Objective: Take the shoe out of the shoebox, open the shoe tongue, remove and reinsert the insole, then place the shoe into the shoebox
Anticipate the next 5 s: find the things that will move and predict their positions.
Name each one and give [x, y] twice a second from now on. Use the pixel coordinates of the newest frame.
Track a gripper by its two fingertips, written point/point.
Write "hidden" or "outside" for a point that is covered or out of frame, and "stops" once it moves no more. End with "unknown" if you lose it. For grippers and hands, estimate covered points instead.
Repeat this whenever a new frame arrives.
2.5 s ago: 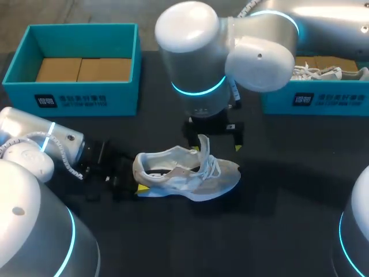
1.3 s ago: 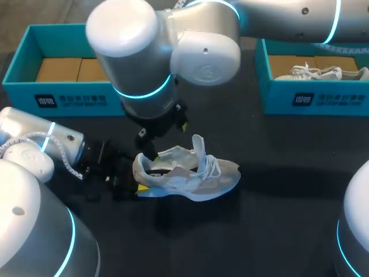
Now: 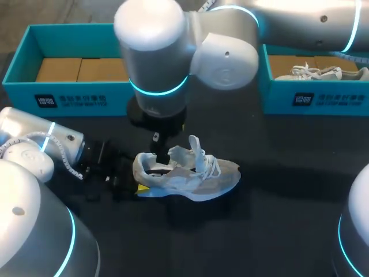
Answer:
robot's right gripper: [167, 162]/[178, 132] [162, 155]/[165, 143] [163, 149]/[163, 149] [169, 155]/[169, 155] [173, 162]/[173, 162] [173, 168]/[173, 168] [175, 174]/[175, 174] [174, 176]/[176, 168] [173, 178]/[175, 168] [173, 179]/[174, 172] [176, 176]/[176, 176]

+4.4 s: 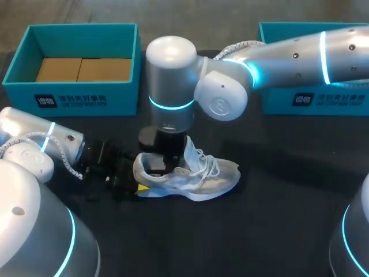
black insole: [184, 178] [185, 178] [186, 178] [186, 178] [186, 176] [185, 172] [184, 168] [178, 162] [173, 162] stops
robot's right gripper: [173, 180]/[174, 171] [175, 176]/[176, 176] [178, 178]/[178, 178] [178, 179]/[178, 178] [180, 174]/[180, 174] [186, 167]/[186, 167] [183, 157]/[183, 157] [174, 148]/[174, 147] [162, 148]/[162, 147] [164, 149]/[166, 139] [170, 146]/[171, 135]

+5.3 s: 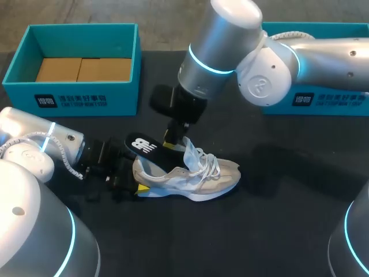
robot's right gripper: [167, 146]/[168, 140] [164, 144]/[164, 144] [165, 135]/[165, 135] [184, 119]/[184, 119] [202, 103]/[202, 103] [213, 98]/[213, 98] [209, 102]/[209, 102] [192, 120]/[195, 108] [178, 132]/[180, 121] [168, 143]/[169, 133] [166, 146]/[166, 137]

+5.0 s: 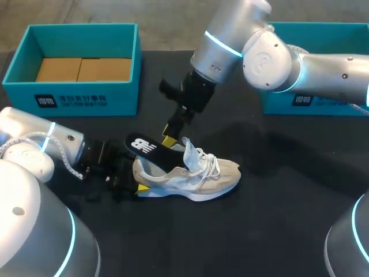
black insole: [172, 161] [172, 161] [172, 161] [171, 160] [168, 151] [163, 137] [156, 119] [153, 101] [157, 90] [163, 85] [164, 84]
robot's right gripper: [166, 146]/[166, 137] [160, 151]/[159, 144] [156, 155]/[156, 150] [156, 153]/[156, 152] [154, 138]/[154, 138] [151, 123]/[151, 122] [143, 106]/[143, 106] [141, 87]/[141, 87] [150, 70]/[150, 69] [153, 70]/[153, 69] [153, 69]/[153, 69]

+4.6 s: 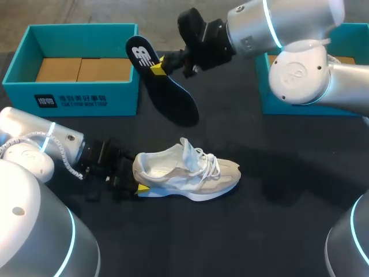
black insole: [164, 84] [167, 81] [185, 65] [204, 50] [224, 44] [240, 43] [244, 51] [240, 61] [237, 57] [234, 58] [232, 60]
robot's right gripper: [153, 70]/[153, 69] [153, 66]/[153, 65] [176, 45]/[176, 45] [195, 28]/[196, 28] [215, 18]/[215, 18] [237, 12]/[237, 12] [238, 26]/[238, 26] [233, 35]/[233, 35] [231, 28]/[231, 28] [225, 27]/[226, 27] [220, 33]/[220, 33]

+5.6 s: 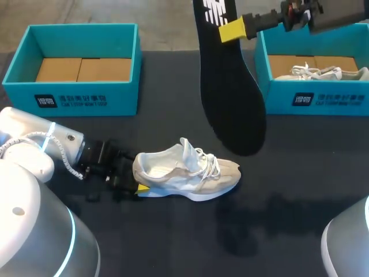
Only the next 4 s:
robot's left gripper: [151, 167]/[149, 188] [151, 167]/[149, 188] [151, 164]/[148, 188] [143, 164]/[141, 187] [138, 158]/[135, 181] [137, 153]/[133, 175] [141, 148]/[136, 172] [143, 146]/[138, 170] [143, 146]/[139, 170]

